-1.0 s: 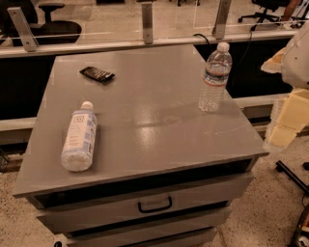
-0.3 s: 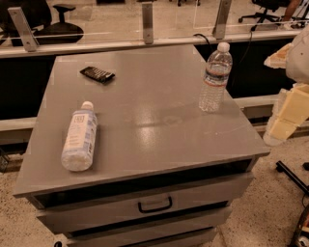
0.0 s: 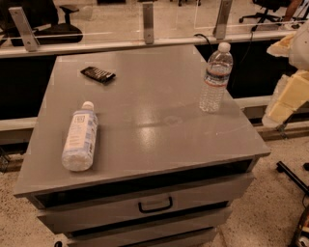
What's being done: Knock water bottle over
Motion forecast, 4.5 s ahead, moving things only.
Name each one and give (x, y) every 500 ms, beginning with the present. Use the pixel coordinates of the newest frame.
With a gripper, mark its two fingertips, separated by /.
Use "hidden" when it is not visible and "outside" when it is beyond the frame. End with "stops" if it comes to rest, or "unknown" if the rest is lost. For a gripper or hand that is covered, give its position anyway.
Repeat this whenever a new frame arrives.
clear water bottle with red-edged label: (215, 79) (215, 79) (215, 79) (215, 79) (215, 79) (210, 79) (203, 80) (188, 97) (174, 114) (178, 117)
robot gripper with yellow fingers: (267, 124)/(267, 51) (257, 102)/(263, 40) (243, 95)/(252, 43) (226, 97)/(232, 53) (212, 100)/(217, 61) (203, 102)/(207, 62) (195, 103)/(198, 62) (190, 111)/(186, 63) (185, 118)/(175, 65) (187, 123)/(174, 67)

